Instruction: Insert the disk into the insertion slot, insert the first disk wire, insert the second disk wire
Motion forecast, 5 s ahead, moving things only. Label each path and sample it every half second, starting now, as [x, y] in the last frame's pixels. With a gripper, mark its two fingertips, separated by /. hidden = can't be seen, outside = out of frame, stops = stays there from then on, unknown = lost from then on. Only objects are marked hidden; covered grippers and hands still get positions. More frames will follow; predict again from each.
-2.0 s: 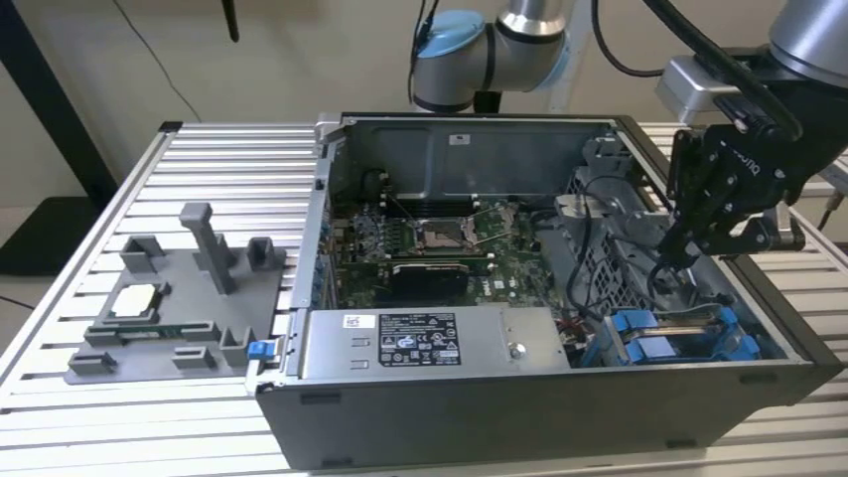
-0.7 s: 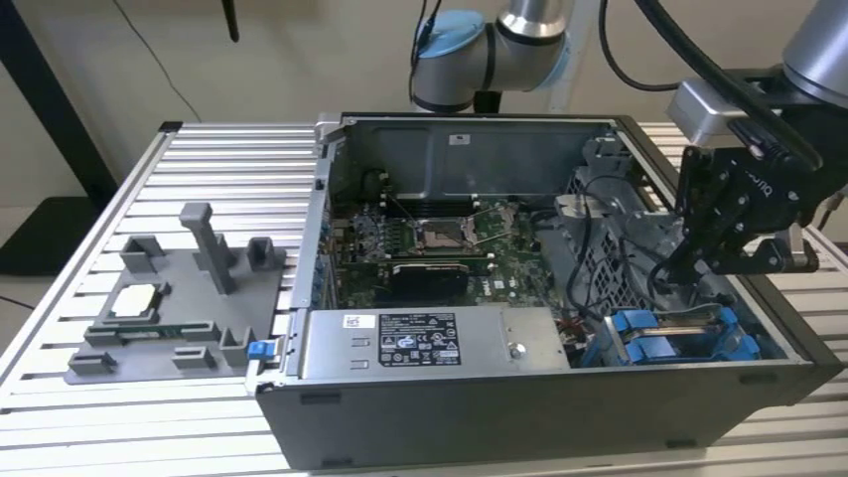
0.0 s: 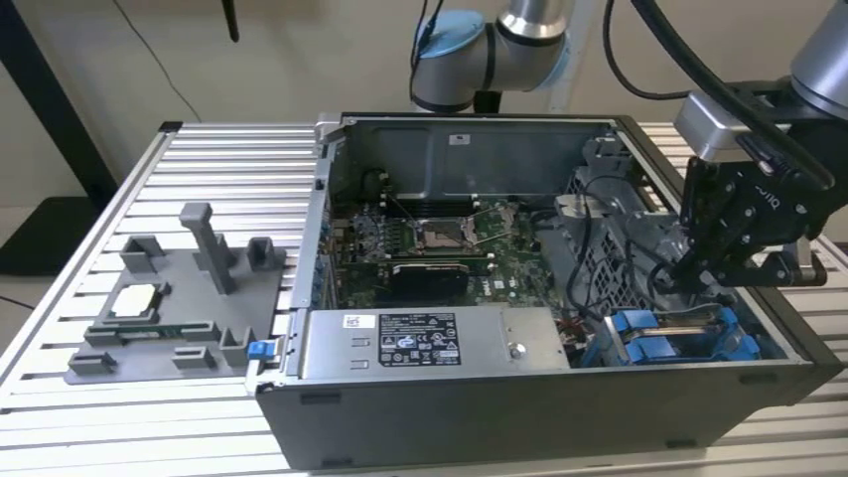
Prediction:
gripper: [686, 281]/[686, 281] [688, 287]/[688, 287] [690, 292]/[690, 292] [691, 293]/[691, 293] [691, 294]/[691, 294] [692, 296]/[692, 296] [694, 299]/[694, 299] stops

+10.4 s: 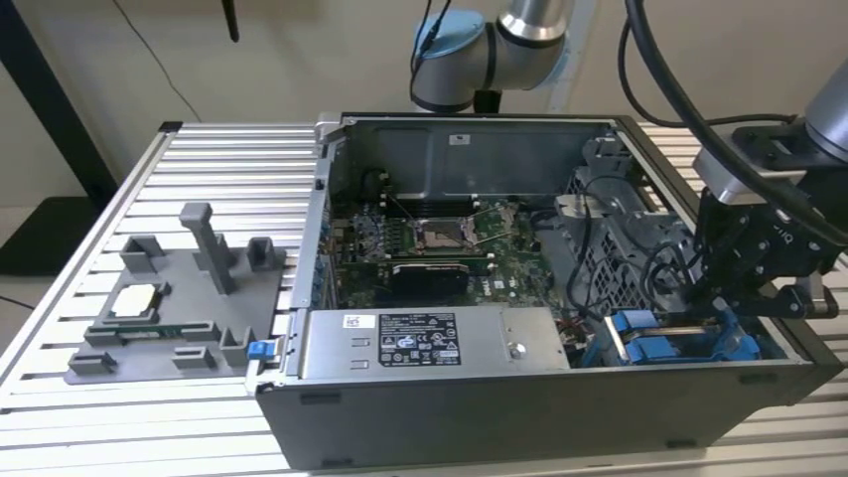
gripper: [699, 305]/[699, 305] [698, 307]/[698, 307] [696, 311]/[696, 311] [682, 263]/[732, 343] [693, 247]/[747, 327] [705, 229]/[763, 310] [714, 216]/[775, 297] [718, 215]/[779, 296] [727, 209]/[788, 288] [724, 202]/[781, 281] [723, 202]/[778, 280]

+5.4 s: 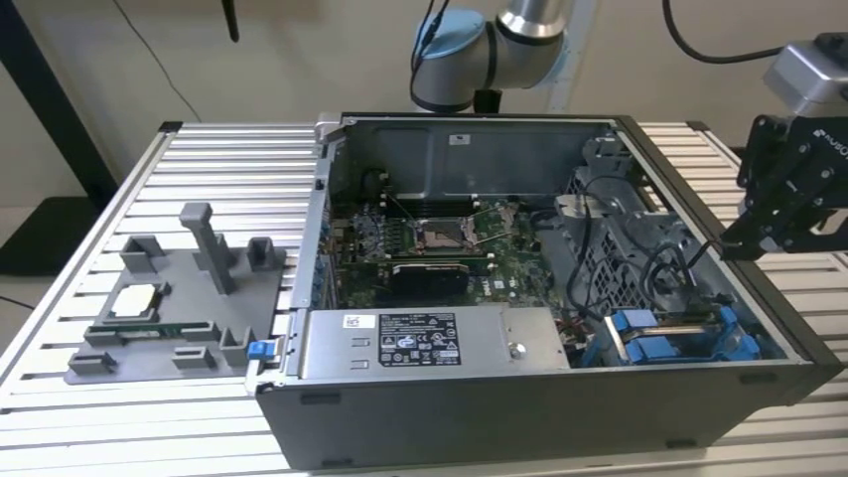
black disk cable: [656, 253] [656, 253] [656, 253] [655, 253] [655, 253] [654, 253] [653, 253] [651, 252] [648, 250] [642, 248] [637, 245]
gripper: [723, 201]/[777, 279] [722, 199]/[773, 277] [718, 200]/[768, 278] [715, 200]/[763, 279] [714, 202]/[761, 280] [725, 247]/[725, 247] [724, 247]/[724, 247] [714, 244]/[714, 244] [703, 242]/[703, 242] [690, 241]/[690, 241] [673, 242]/[673, 242]

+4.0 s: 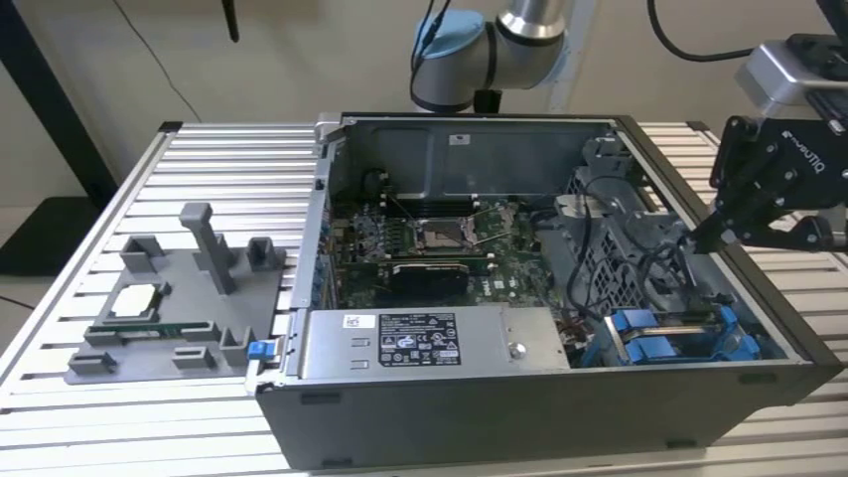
black disk cable: [648, 250] [642, 248] [637, 245] stops
gripper: [703, 242]/[703, 242] [690, 241]/[690, 241] [673, 242]/[673, 242] [663, 250]/[663, 250] [665, 260]/[665, 260] [665, 267]/[665, 267] [666, 273]/[666, 273] [666, 273]/[666, 273] [663, 279]/[663, 279] [662, 288]/[662, 288] [665, 294]/[665, 294]

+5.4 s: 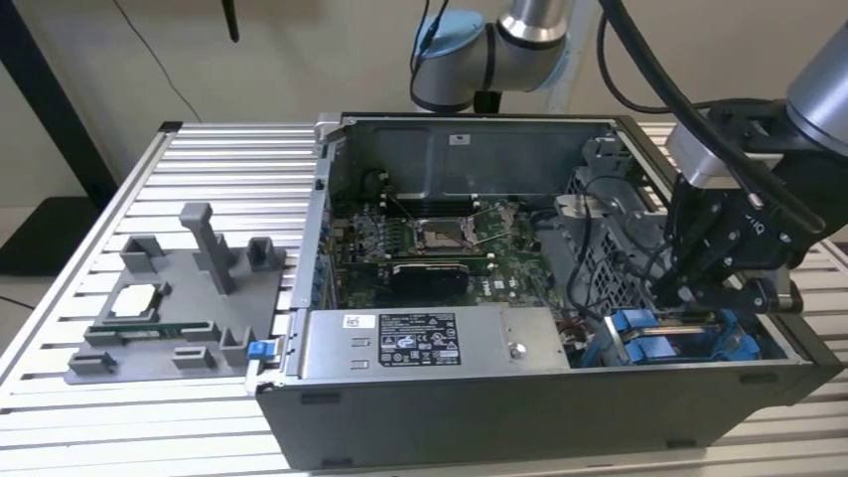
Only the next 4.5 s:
gripper: [666, 296]/[666, 296] [669, 300]/[669, 300] [676, 301]/[676, 301] [678, 304]/[678, 304] stops

